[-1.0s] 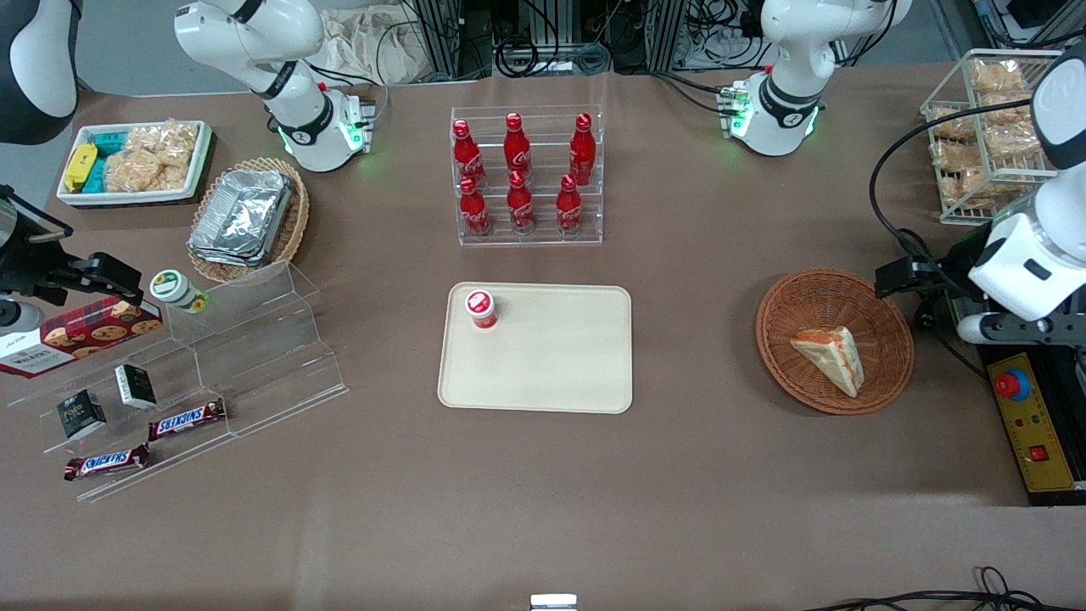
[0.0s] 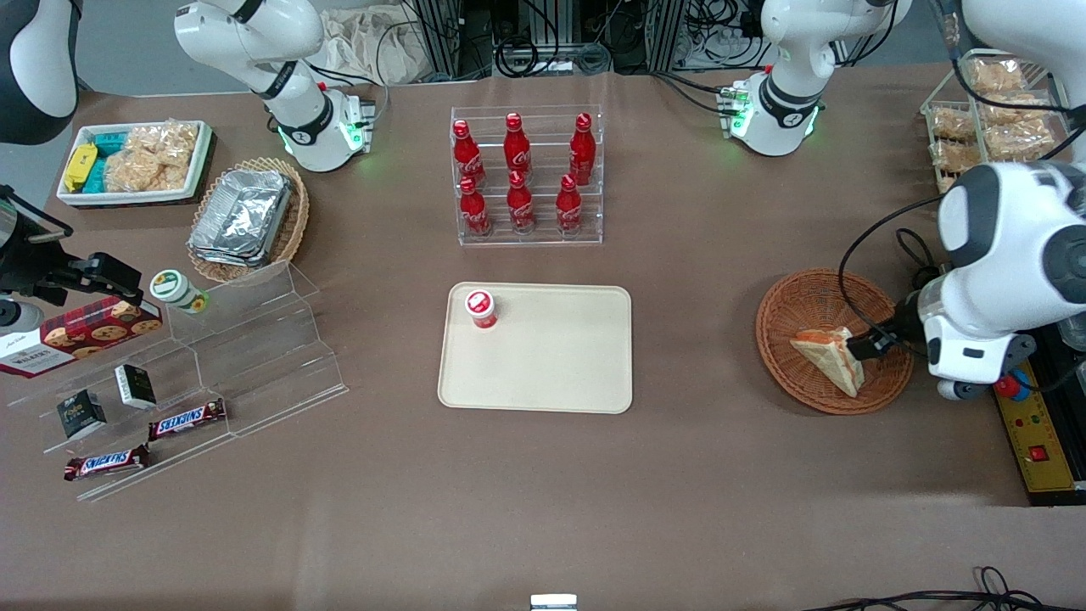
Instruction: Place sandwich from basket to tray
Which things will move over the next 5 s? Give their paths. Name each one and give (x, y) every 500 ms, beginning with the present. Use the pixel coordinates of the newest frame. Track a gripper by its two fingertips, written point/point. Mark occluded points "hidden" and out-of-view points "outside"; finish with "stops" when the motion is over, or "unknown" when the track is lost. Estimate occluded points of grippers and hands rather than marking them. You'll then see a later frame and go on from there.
wrapped triangular sandwich: (831, 356) (831, 356) (834, 356) (842, 355) (850, 353) (777, 348) (708, 343) hidden hidden (601, 362) (601, 362)
right gripper: (850, 343)/(865, 358) (833, 345)/(852, 354) (827, 345)/(846, 352) (837, 344)/(854, 355) (848, 342)/(862, 357) (775, 331)/(792, 352) (688, 328)/(709, 349) (634, 346)/(654, 357) (592, 360)/(613, 363) (639, 346)/(674, 362) (804, 323)/(846, 346)

